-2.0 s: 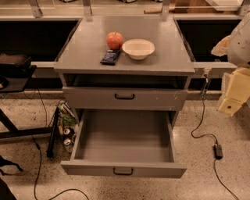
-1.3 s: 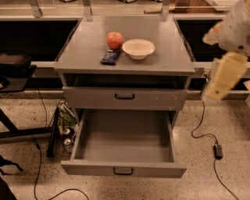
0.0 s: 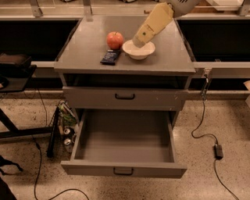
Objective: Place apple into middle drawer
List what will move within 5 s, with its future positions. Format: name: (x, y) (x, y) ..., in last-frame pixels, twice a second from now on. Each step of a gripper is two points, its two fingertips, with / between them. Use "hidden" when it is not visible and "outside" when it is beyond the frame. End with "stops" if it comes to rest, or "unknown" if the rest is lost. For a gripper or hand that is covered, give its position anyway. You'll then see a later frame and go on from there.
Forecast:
robot gripper with yellow fingers: (136, 44)/(148, 14) (126, 45)/(142, 17) (118, 37)/(140, 18) (114, 28)/(139, 17) (112, 27)/(138, 18) (109, 26)/(137, 20) (105, 25)/(135, 22) (98, 27)/(132, 25) (91, 29)/(128, 28) (88, 33)/(125, 32) (88, 39)/(123, 34)

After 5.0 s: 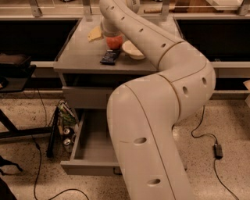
red apple: (115, 41) (112, 41) (106, 42) (103, 40) (104, 35) (111, 28) (117, 32) (131, 69) (136, 81) (125, 93) (111, 117)
robot gripper with yellow fingers: (88, 39)/(123, 34) (88, 42)/(121, 37) (92, 44)/(116, 39) (95, 43)/(112, 38) (96, 38)/(112, 33) (102, 30)/(117, 25) (107, 35)/(121, 28) (123, 72)/(133, 63) (127, 84)/(136, 75) (117, 97)/(126, 88) (103, 119)/(113, 112)

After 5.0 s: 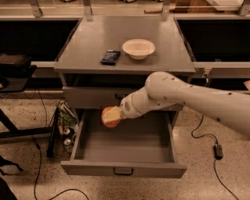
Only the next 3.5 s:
red apple: (111, 117) (100, 133) (92, 142) (87, 147) (88, 146) (92, 144) (94, 141) (95, 144)
robot gripper with yellow fingers: (103, 119)/(113, 112) (92, 135)/(104, 129) (84, 144)/(98, 140) (79, 148)/(94, 146) (80, 147)/(96, 146) (83, 144)/(99, 144) (86, 141)/(102, 141) (80, 139)/(111, 143)

